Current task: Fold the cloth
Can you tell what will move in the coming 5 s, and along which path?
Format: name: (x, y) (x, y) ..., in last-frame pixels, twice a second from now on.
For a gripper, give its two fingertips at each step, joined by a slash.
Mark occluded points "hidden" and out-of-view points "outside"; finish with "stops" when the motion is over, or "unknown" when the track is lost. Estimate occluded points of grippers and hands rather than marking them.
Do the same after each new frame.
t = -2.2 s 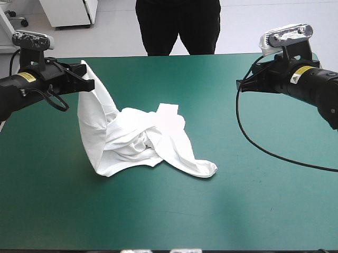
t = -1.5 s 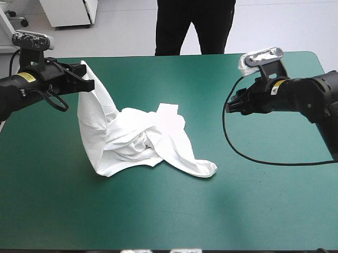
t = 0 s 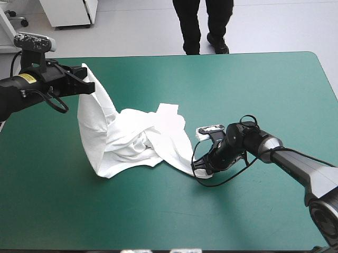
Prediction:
white T-shirt: (137, 133) (150, 126) (149, 120) (148, 114) (153, 122) (162, 139) (172, 156) (174, 161) stops
left gripper: (86, 67)/(87, 71) (82, 63)/(84, 67) (56, 47)/(59, 51) (29, 29)/(34, 35) (36, 40)/(41, 45) (69, 71)/(72, 74) (101, 102)/(104, 103) (104, 112)/(116, 108) (89, 109)/(105, 101) (81, 120)/(99, 110) (83, 139)/(104, 136)
right gripper: (208, 173)/(211, 171) (232, 106)/(235, 103) (260, 79)/(263, 74) (287, 52)/(290, 46) (285, 54)/(289, 49) (263, 78)/(266, 74) (240, 101)/(243, 99) (230, 108)/(243, 106) (236, 108)/(241, 95) (251, 112)/(249, 92) (258, 114)/(256, 93)

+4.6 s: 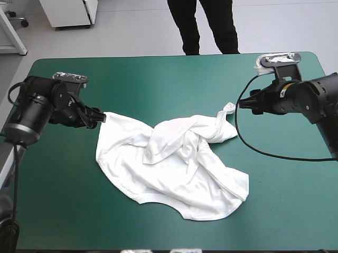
white T-shirt: (174, 161) (174, 161) (174, 161) (174, 161) (174, 161) (174, 161) (174, 161) (171, 157) (171, 124) (172, 92) (158, 96)
left gripper: (79, 123)/(98, 113) (85, 145)/(106, 144) (97, 153)/(108, 155) (104, 153)/(107, 155) (104, 153)/(107, 155) (104, 153)/(107, 155) (102, 152)/(105, 154) (98, 143)/(101, 144) (83, 82)/(86, 85) (44, 22)/(47, 25) outside
right gripper: (255, 113)/(252, 92) (259, 115)/(257, 93) (261, 117)/(259, 96) (250, 141)/(247, 120) (240, 173)/(242, 156) (237, 192)/(246, 181) (237, 197)/(245, 191) (240, 189)/(243, 187) (253, 118)/(256, 114) (283, 37)/(286, 35) outside

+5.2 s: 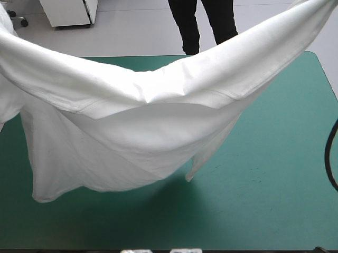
white T-shirt: (148, 105) (175, 133) (183, 147) (184, 150) stops
left gripper: outside (74, 23)/(78, 26) (106, 66)/(109, 67) (121, 86)/(124, 87) (110, 85)/(125, 76) (79, 70)/(89, 56) (62, 109)/(76, 101) (93, 159)/(104, 144) (113, 188)/(128, 172) (117, 202)/(133, 191) (127, 205)/(133, 202)
right gripper: outside (256, 41)/(259, 37) (238, 71)/(241, 70) (234, 80)/(237, 79) (231, 81)/(248, 78) (252, 75)/(251, 54) (272, 114)/(269, 91) (279, 140)/(276, 116) (280, 145)/(278, 121) stops

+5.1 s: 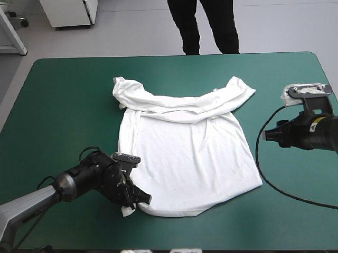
white T-shirt: (184, 150) (184, 150) (184, 150) (184, 149) (183, 136) (185, 103) (185, 89) (180, 88) (179, 87) (175, 54) (175, 42)
left gripper: (130, 205)/(133, 204) (130, 205)/(133, 204) (130, 205)/(133, 204) (130, 201)/(133, 200) (123, 161)/(126, 161) (98, 79)/(101, 82) (59, 29)/(63, 31) (26, 0)/(30, 0) (38, 0)/(42, 0) outside (94, 18)/(97, 21)
right gripper: (281, 146)/(279, 122) (265, 174)/(263, 154) (252, 181)/(266, 178) (249, 181)/(253, 179) (253, 155)/(256, 152) (271, 86)/(274, 82) outside outside outside outside (233, 24)/(236, 22)

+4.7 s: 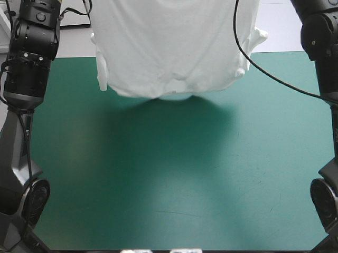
white T-shirt: (173, 29) (177, 51) (177, 86) (181, 116) (184, 137) (183, 145) stops
left gripper: outside (94, 18)/(97, 21) (100, 99)/(103, 100) (103, 156)/(106, 157) (100, 196)/(104, 195) (96, 202)/(102, 190) (94, 180)/(106, 166) (94, 153)/(111, 146) (95, 126)/(117, 127) (101, 129)/(123, 131) (114, 128)/(119, 130)
right gripper: outside (233, 24)/(236, 22) (239, 103)/(242, 100) (245, 164)/(248, 161) (252, 201)/(254, 197) (257, 195)/(256, 181) (262, 178)/(259, 157) (267, 167)/(264, 144) (272, 155)/(269, 132) (273, 153)/(270, 130) (271, 150)/(268, 127)

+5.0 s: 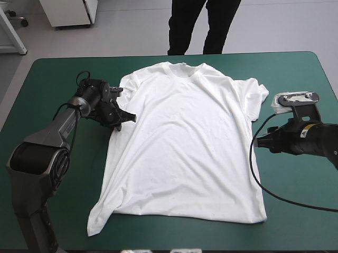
white T-shirt: (183, 145) (183, 145) (183, 145) (182, 143) (182, 138) (182, 133) (182, 113) (178, 87) (177, 69) (179, 52) (180, 92)
left gripper: (114, 128)/(119, 130) (116, 129)/(119, 130) (116, 129)/(119, 130) (114, 120)/(117, 122) (112, 106)/(115, 108) (109, 93)/(112, 94) (94, 68)/(97, 68) (78, 33)/(81, 36) (81, 5)/(84, 7) (95, 7)/(98, 9) (105, 92)/(108, 93)
right gripper: (272, 151)/(269, 129) (255, 133)/(254, 114) (247, 130)/(259, 125) (246, 122)/(261, 122) (249, 110)/(259, 109) (252, 98)/(257, 97) (266, 69)/(269, 67) (277, 39)/(280, 36) (272, 18)/(276, 15) (261, 19)/(264, 16) (249, 84)/(252, 83)

